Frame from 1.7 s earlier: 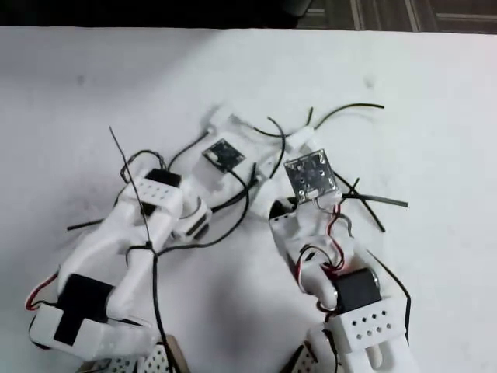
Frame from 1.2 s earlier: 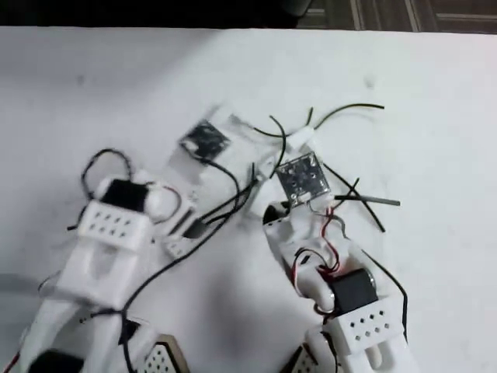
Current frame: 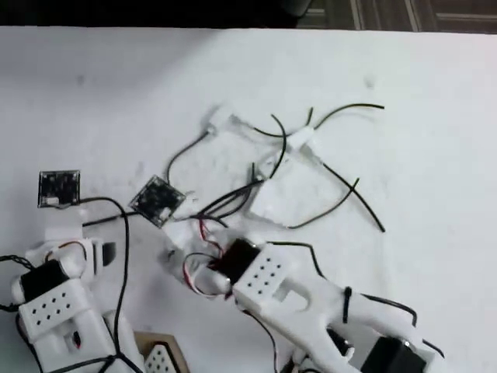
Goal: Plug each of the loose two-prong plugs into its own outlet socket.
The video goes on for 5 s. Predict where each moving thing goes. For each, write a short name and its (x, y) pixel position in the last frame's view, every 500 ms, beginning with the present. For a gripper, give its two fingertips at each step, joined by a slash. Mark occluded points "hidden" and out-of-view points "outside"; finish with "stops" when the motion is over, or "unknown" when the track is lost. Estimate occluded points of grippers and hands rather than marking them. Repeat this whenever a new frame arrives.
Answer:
right gripper: (172, 253)/(196, 232) (175, 254)/(197, 233) (177, 254)/(198, 234) (183, 253)/(202, 236) (189, 251)/(204, 237) (191, 249)/(205, 235) (192, 246)/(207, 232) (196, 235)/(211, 222) (202, 202)/(217, 189) (209, 191)/(226, 177) (247, 180)/(272, 167)

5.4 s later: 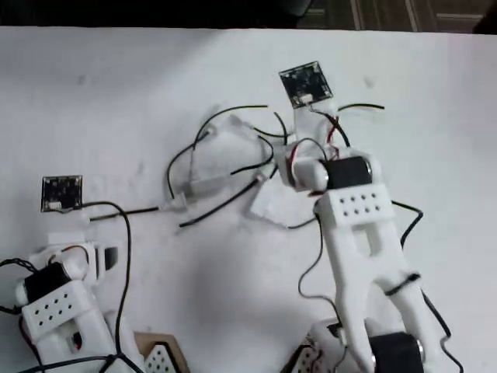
white plug with arched cord: (193, 171) (193, 171) (194, 174) (200, 184) (200, 184) (200, 184) (200, 184) (200, 184) (200, 184) (201, 186) hidden
left gripper: (70, 256)/(112, 256) (70, 256)/(112, 256) (70, 256)/(112, 256) (70, 256)/(112, 256) (70, 256)/(112, 256) (70, 256)/(112, 256) (70, 256)/(112, 256) (70, 256)/(112, 256) (70, 256)/(112, 256) (81, 253)/(123, 254) (120, 236)/(155, 247)
right gripper: (292, 171)/(318, 164) (270, 177)/(293, 168) (263, 177)/(286, 168) (270, 178)/(289, 169) (267, 177)/(287, 169) (265, 177)/(284, 169) (256, 178)/(276, 169) (236, 191)/(253, 182) (215, 205)/(232, 194) (218, 186)/(238, 175) (257, 181)/(280, 174)

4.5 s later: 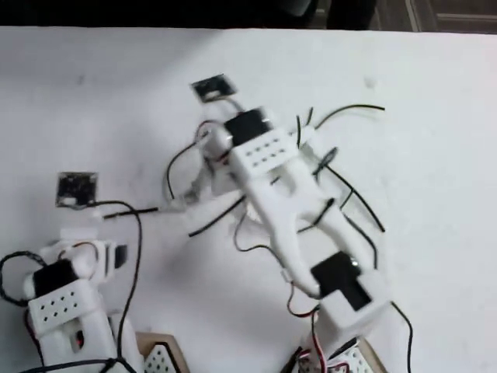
white socket with straight cord: hidden hidden hidden (276, 164) (274, 166) (257, 180) (219, 215) (194, 223) (191, 226) stops
left gripper: (81, 253)/(123, 254) (120, 236)/(155, 247) (158, 218)/(187, 241) (191, 207)/(212, 233) (198, 214)/(205, 221) (182, 206)/(189, 214) (140, 250)/(148, 260) (105, 267)/(122, 289) (86, 243)/(123, 267) (73, 253)/(113, 268) (62, 274)/(101, 278)
right gripper: (218, 186)/(238, 175) (257, 181)/(280, 174) (296, 175)/(321, 173) (327, 170)/(354, 172) (327, 170)/(354, 172) (327, 170)/(354, 172) (327, 171)/(354, 172) (325, 174)/(352, 175) (313, 180)/(340, 180) (260, 196)/(285, 189) (192, 216)/(213, 200)

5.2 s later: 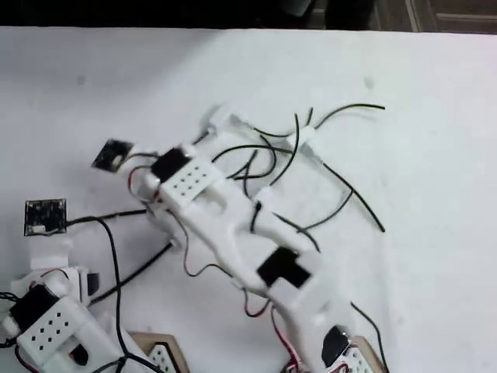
white socket with straight cord: (190, 227) (188, 223) (187, 222) (187, 222) (187, 222) (187, 222) (187, 222) (187, 222) (186, 223) (186, 230) (193, 246)
white plug with long cord: hidden hidden (177, 168) (217, 182) (264, 227) (280, 243) (278, 244) (271, 247) (263, 249) (267, 249) (311, 228)
right gripper: (165, 224)/(185, 204) (165, 210)/(172, 202) (172, 170)/(180, 163) (210, 183)/(219, 176) (257, 225)/(266, 220) (271, 243)/(280, 237) (270, 244)/(279, 238) (262, 246)/(271, 239) (255, 248)/(263, 241) (258, 247)/(267, 241) (302, 227)/(312, 223)

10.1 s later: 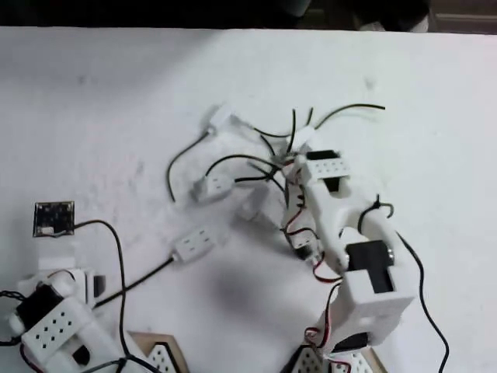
white plug with long cord: (307, 249) (306, 249) (301, 248) (303, 250) (306, 248) (309, 249) (306, 249) (303, 247) (289, 241) (270, 227) (284, 219)
left gripper: (62, 284)/(101, 284) (62, 284)/(101, 284) (62, 284)/(101, 284) (62, 284)/(101, 284) (62, 284)/(101, 284) (62, 284)/(101, 284) (62, 284)/(101, 284) (62, 284)/(101, 284) (61, 263)/(102, 260) (70, 223)/(119, 221) (80, 204)/(137, 205)
right gripper: (301, 254)/(311, 247) (300, 251)/(310, 246) (294, 250)/(304, 244) (296, 253)/(306, 247) (298, 248)/(308, 242) (302, 248)/(312, 242) (298, 249)/(308, 244) (295, 245)/(305, 240) (280, 236)/(290, 231) (260, 224)/(272, 217) (269, 212)/(282, 204)

